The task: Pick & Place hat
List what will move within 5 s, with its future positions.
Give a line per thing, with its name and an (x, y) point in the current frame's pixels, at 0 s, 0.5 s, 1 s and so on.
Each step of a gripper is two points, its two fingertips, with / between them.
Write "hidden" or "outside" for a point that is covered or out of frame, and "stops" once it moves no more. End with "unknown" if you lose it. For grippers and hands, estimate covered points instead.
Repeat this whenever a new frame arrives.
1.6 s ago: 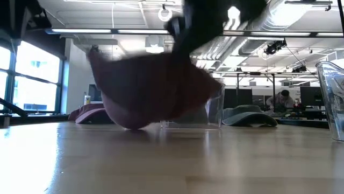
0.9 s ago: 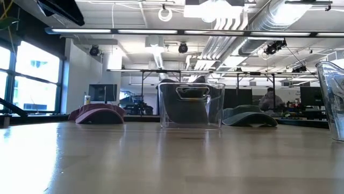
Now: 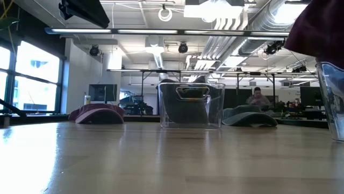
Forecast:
maroon baseball cap: (326, 39) (328, 44) (329, 47) (329, 47) (330, 46) (334, 42) (334, 42) (335, 43) (337, 44) (339, 45) (336, 51)
robot's left gripper: (108, 27)/(109, 24) (110, 25)/(111, 22) (112, 22)/(113, 19) (116, 18)/(117, 14) (118, 11)/(119, 5) (117, 10)/(117, 4) (117, 10)/(117, 5) (121, 15)/(121, 10) (121, 16)/(121, 11) (121, 17)/(121, 11) (126, 10)/(126, 4)
robot's right gripper: outside outside outside outside/(297, 2) (313, 38)/(312, 38) (319, 28)/(318, 29) outside outside outside outside/(332, 28) outside

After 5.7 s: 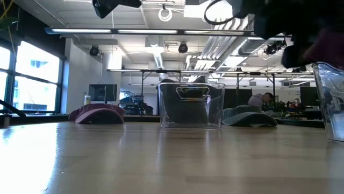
maroon baseball cap: (332, 58) (327, 59) (321, 60) stops
robot's left gripper: (140, 6)/outside (140, 5)/outside (140, 6)/outside (139, 5)/outside (139, 6)/outside (139, 6)/outside outside outside (159, 2)/outside (160, 13)/(162, 9) (153, 21)/(154, 18)
robot's right gripper: outside (309, 20)/(301, 39) outside/(343, 38) outside outside (337, 25)/(327, 44) (267, 22)/(267, 37) (243, 63)/(251, 67) (243, 105)/(250, 104) (246, 91)/(254, 94) (249, 97)/(260, 98)

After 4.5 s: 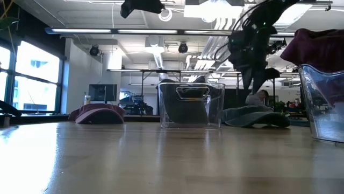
dark green baseball cap: (254, 116) (254, 116) (254, 116) (254, 116) (257, 109) (256, 74) (224, 43) (213, 23) (215, 10) (211, 6) (197, 18)
robot's left gripper: (160, 13)/(162, 9) (153, 21)/(154, 18) (156, 19)/(158, 15) (158, 17)/(159, 14) (158, 16)/(159, 13) outside outside (192, 15)/outside outside outside outside
robot's right gripper: (246, 91)/(254, 94) (249, 97)/(260, 98) (253, 109)/(262, 108) (254, 109)/(258, 109) (260, 100)/(260, 100) (249, 40)/(249, 40) (224, 1)/(224, 1) outside outside outside outside

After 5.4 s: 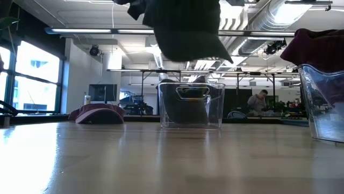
dark green baseball cap: (185, 27) (200, 21) (215, 15) (220, 11) (222, 7) (224, 4) (224, 3) (222, 3) (221, 3) (224, 3) (221, 4)

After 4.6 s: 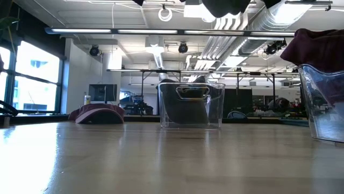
dark green baseball cap: (225, 3) (220, 4) (214, 6) (205, 7) (195, 9) (189, 21) (189, 49) (188, 78) (188, 89) stops
robot's left gripper: outside outside outside outside outside outside outside outside outside (158, 11)/outside (155, 71)/(159, 69)
robot's right gripper: outside outside outside outside outside outside (189, 21)/(189, 21) (184, 63)/(184, 63) (187, 68)/(185, 64) (206, 43)/(203, 45) (213, 79)/(213, 79)

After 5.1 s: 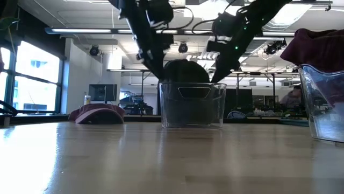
dark green baseball cap: (188, 91) (188, 95) (189, 99) (189, 102) stops
maroon baseball cap: (98, 114) (98, 114) (98, 114) (98, 114) (98, 114) (98, 114) (99, 115) (103, 115) (106, 116) (115, 97) (133, 50)
robot's left gripper: (159, 77)/(162, 77) (158, 82)/(159, 82) (143, 63)/(144, 63) (149, 57)/(150, 57) (147, 62)/(148, 61) (113, 76)/(114, 75) (96, 108)/(101, 107) (101, 90)/(103, 84) (108, 93)/(115, 88) (94, 117)/(100, 114) (120, 65)/(120, 65)
robot's right gripper: (211, 83)/(211, 83) (217, 81)/(217, 81) (190, 54)/(190, 54) (185, 80)/(185, 80) (189, 59)/(189, 59) (202, 45)/(202, 45) (197, 32)/(197, 32) (194, 26)/(194, 26) (194, 26)/(194, 26) (193, 25)/(193, 25) (190, 9)/(190, 9)

